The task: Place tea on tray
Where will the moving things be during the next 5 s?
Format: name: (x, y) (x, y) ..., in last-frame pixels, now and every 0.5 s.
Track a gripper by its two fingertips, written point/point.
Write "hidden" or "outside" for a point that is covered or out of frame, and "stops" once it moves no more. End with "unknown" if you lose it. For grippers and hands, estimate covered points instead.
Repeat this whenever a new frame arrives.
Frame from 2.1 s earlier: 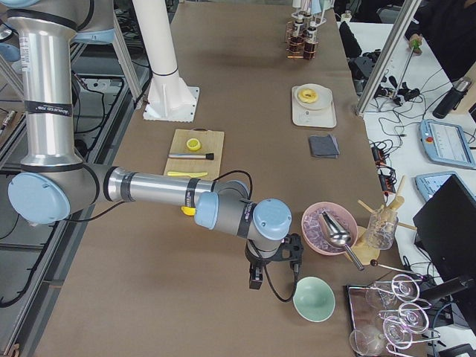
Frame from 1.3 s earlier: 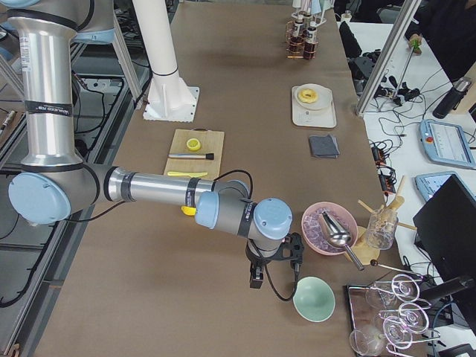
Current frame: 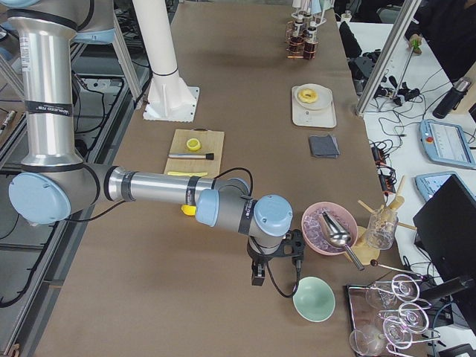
robot's left gripper: outside outside outside outside outside outside outside/(278, 2) (287, 5)/(281, 12) (289, 8)/(286, 15) (292, 7)/(289, 15) (297, 8)/(295, 16)

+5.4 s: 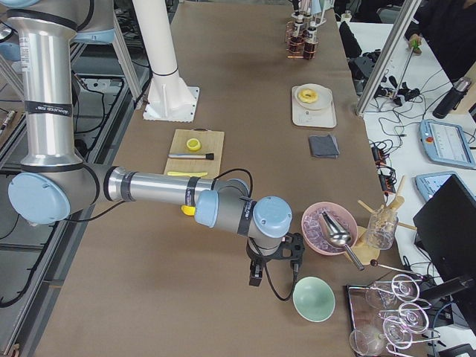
dark tea bottle with white cap: (296, 36) (296, 36) (296, 36) (296, 36) (296, 36) (296, 36) (296, 34) (296, 28) (297, 20) (299, 10) (289, 21)
robot's left gripper: (297, 10)/(297, 17) (297, 12)/(298, 20) (298, 15)/(299, 22) (299, 16)/(300, 23) (301, 18)/(301, 24) (301, 17)/(301, 23) (301, 19)/(301, 22) (302, 13)/(302, 16) outside outside outside

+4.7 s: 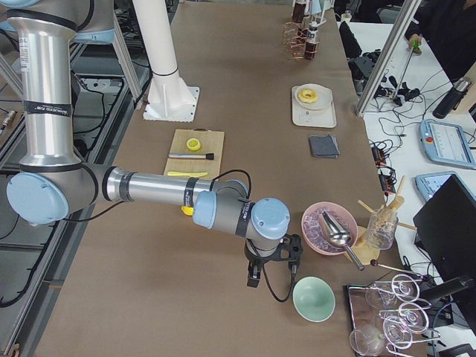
dark tea bottle with white cap: (300, 6) (282, 30) (269, 53) (258, 71) (252, 81) (249, 88) (250, 89) stops
robot's left gripper: outside (288, 9)/(289, 12) (271, 33)/(272, 36) (259, 55)/(259, 58) (251, 65)/(251, 68) (253, 71)/(253, 75) (254, 72)/(254, 77) (253, 65)/(254, 75) (259, 53)/(259, 63) (263, 39)/(262, 50) (273, 26)/(274, 37)
robot's right gripper: (255, 250)/(252, 279) (256, 250)/(252, 279) (256, 250)/(252, 279) (258, 248)/(255, 277) (258, 246)/(256, 275) (260, 245)/(258, 274) (260, 244)/(258, 273) (262, 241)/(261, 270) (267, 221)/(266, 250) (267, 184)/(264, 210) (261, 146)/(257, 169)

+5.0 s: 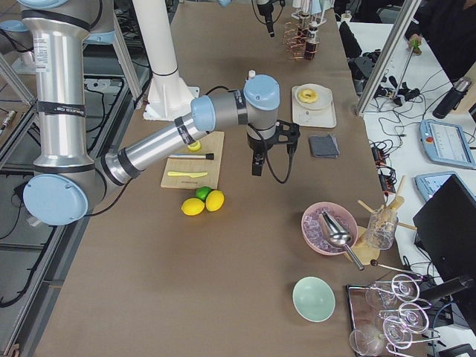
robot's left gripper: (272, 27)/(273, 37) (278, 19)/(279, 29) (283, 6)/(281, 16) outside/(281, 7) outside/(279, 6) outside/(275, 3) outside stops
robot's right gripper: (262, 148)/(257, 171) (257, 123)/(252, 144) (261, 104)/(255, 122) (256, 83)/(250, 99) (248, 71)/(243, 85) (248, 59)/(243, 72) (249, 61)/(247, 73) (251, 63)/(250, 74) (254, 64)/(253, 75) (254, 68)/(253, 78) (252, 72)/(251, 81)

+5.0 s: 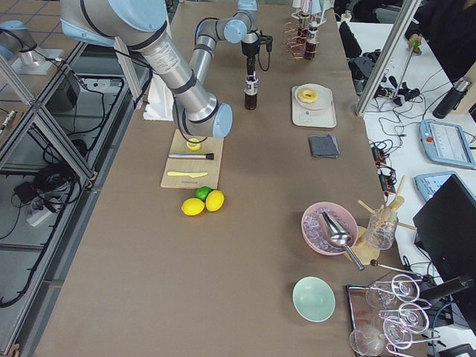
dark tea bottle with white cap: (251, 91) (251, 91) (260, 84) (279, 92) (296, 98) (310, 99) (316, 101) (317, 104) stops
robot's right gripper: (252, 72)/(251, 81) (251, 75)/(251, 79) (259, 67)/(258, 71) (281, 73)/(281, 78) (303, 80)/(303, 84) (316, 80)/(316, 84) (322, 84)/(323, 89) (322, 89)/(323, 93) (321, 85)/(322, 92) (319, 69)/(321, 81) (299, 85)/(301, 98)

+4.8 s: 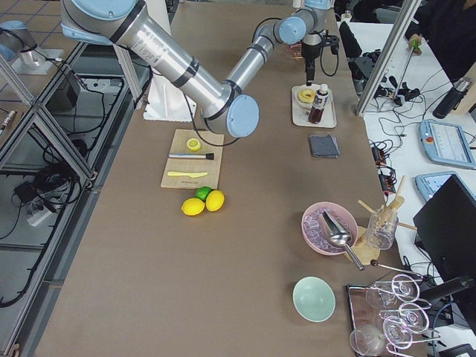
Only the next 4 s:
robot's left gripper: outside outside outside outside outside stops
robot's right gripper: (307, 73)/(309, 85) (291, 109)/(295, 121) (281, 161)/(288, 178) (273, 212)/(278, 237) (270, 227)/(273, 253) stops

